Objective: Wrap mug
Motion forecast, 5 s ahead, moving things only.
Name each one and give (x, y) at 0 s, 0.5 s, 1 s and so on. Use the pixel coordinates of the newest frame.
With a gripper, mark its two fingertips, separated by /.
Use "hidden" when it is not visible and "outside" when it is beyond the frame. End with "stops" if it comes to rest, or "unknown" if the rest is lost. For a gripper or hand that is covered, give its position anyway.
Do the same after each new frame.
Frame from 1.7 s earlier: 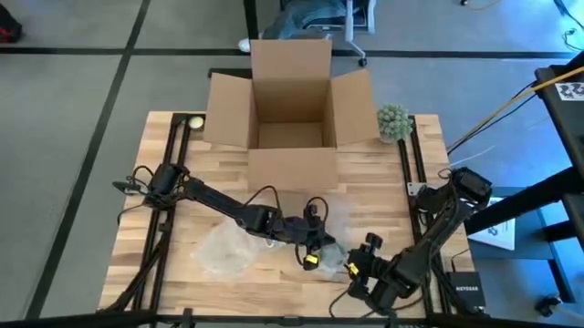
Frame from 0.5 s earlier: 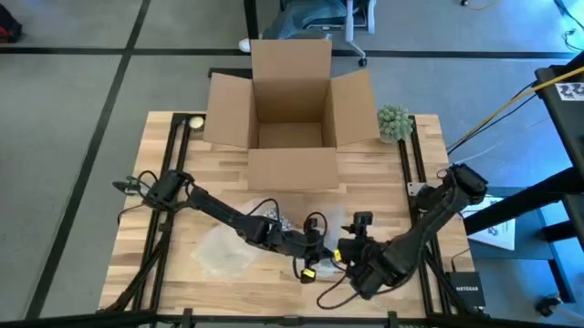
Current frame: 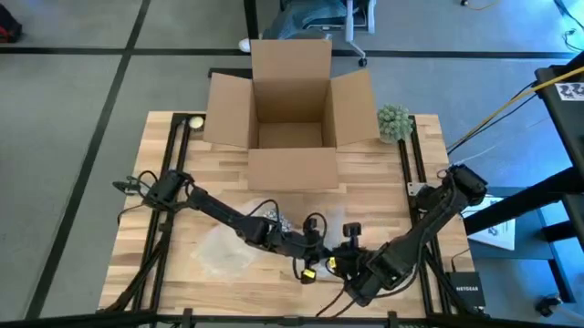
clear bubble wrap sheet: (322, 243) (322, 244) (323, 245) (323, 253) (323, 255) (324, 251) (325, 250) (325, 250) (323, 253) (321, 256) (326, 252)
left gripper: (326, 261)/(328, 253) (326, 261)/(328, 253) (326, 261)/(328, 253) (326, 262)/(328, 254) (322, 260)/(324, 252) (316, 257)/(317, 246) (298, 263)/(297, 250) (305, 268)/(303, 258) (317, 266)/(316, 259) (319, 263)/(319, 256) (321, 265)/(321, 258)
right gripper: (323, 271)/(323, 261) (323, 269)/(324, 263) (325, 268)/(326, 264) (320, 260)/(320, 256) (318, 257)/(318, 254) (322, 262)/(322, 259) (323, 264)/(323, 261) (323, 264)/(323, 261) (318, 263)/(318, 259) (316, 263)/(316, 258) (334, 271)/(334, 264)

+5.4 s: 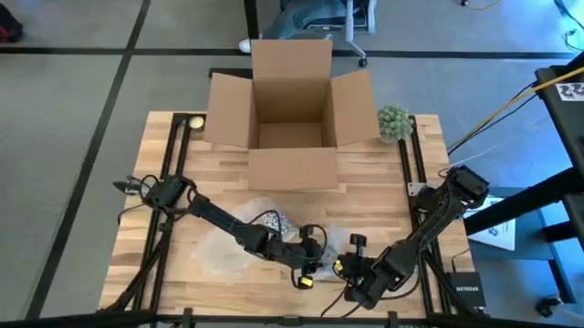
right gripper: (332, 270)/(332, 264) (331, 268)/(331, 263) (340, 272)/(339, 244) (328, 269)/(328, 249) (317, 265)/(318, 254) (315, 261)/(316, 255) (343, 258)/(344, 237) (340, 257)/(342, 238) (328, 256)/(330, 245) (324, 254)/(326, 241) (333, 250)/(335, 223)

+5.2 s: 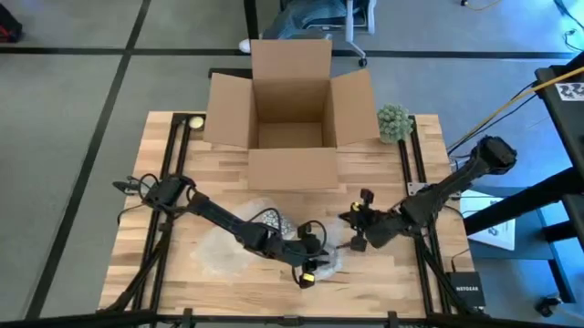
left gripper: (329, 262)/(328, 252) (329, 262)/(328, 252) (329, 262)/(328, 252) (327, 265)/(327, 255) (328, 262)/(327, 252) (328, 259)/(328, 249) (328, 259)/(328, 249) (328, 261)/(328, 251) (327, 262)/(327, 252) (323, 268)/(323, 257) (315, 278)/(315, 266)
right gripper: (336, 248)/(339, 216) (329, 251)/(331, 231) (323, 254)/(324, 247) (321, 256)/(321, 252) (323, 260)/(323, 255) (324, 261)/(324, 256) (325, 261)/(325, 256) (324, 260)/(324, 255) (319, 259)/(319, 254) stops

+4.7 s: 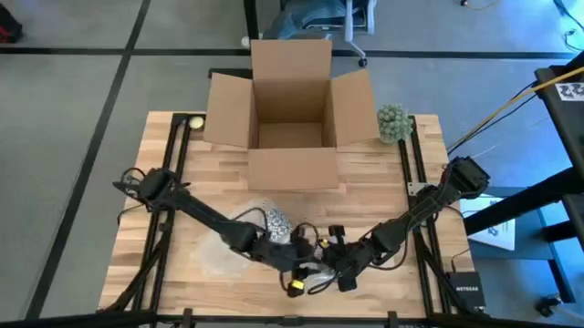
left gripper: (320, 271)/(320, 260) (312, 282)/(312, 271) (318, 276)/(317, 265) (323, 271)/(323, 260) (327, 267)/(326, 257) (326, 267)/(325, 257) (324, 266)/(323, 256) (323, 264)/(322, 255) (323, 264)/(323, 255) (326, 268)/(325, 258) (327, 268)/(326, 258)
right gripper: (315, 261)/(315, 256) (316, 261)/(316, 256) (320, 255)/(320, 250) (324, 249)/(324, 244) (325, 250)/(325, 245) (319, 257)/(319, 253) (315, 259)/(315, 254) (315, 259)/(315, 254) (316, 258)/(316, 254) (320, 257)/(320, 252) (341, 244)/(340, 237)

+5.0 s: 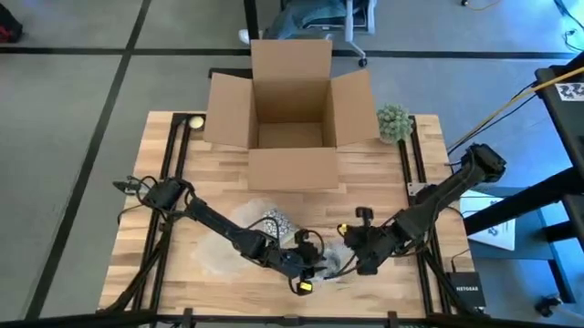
left gripper: (327, 268)/(326, 258) (327, 267)/(326, 257) (327, 265)/(326, 256) (328, 266)/(327, 257) (319, 265)/(318, 254) (312, 269)/(311, 258) (319, 269)/(318, 258) (324, 266)/(323, 256) (323, 265)/(323, 255) (322, 264)/(322, 254) (310, 267)/(310, 257)
right gripper: (341, 244)/(340, 237) (339, 252)/(338, 246) (336, 260)/(335, 254) (329, 261)/(329, 256) (326, 261)/(326, 256) (327, 261)/(327, 256) (325, 260)/(325, 255) (323, 259)/(323, 254) (318, 263)/(318, 258) (313, 262)/(313, 258) (313, 261)/(313, 256)

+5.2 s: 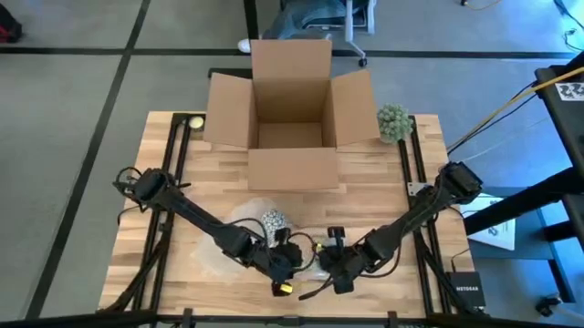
left gripper: (303, 270)/(302, 259) (316, 277)/(315, 265) (322, 264)/(322, 254) stops
right gripper: (313, 261)/(313, 256) (313, 261)/(313, 256) (313, 260)/(313, 255) (313, 258)/(313, 253) (312, 257)/(312, 253) (313, 256)/(313, 251) (319, 254)/(319, 247) (328, 255)/(328, 248) (337, 255)/(336, 250) (344, 255)/(343, 251) (344, 255)/(343, 251)

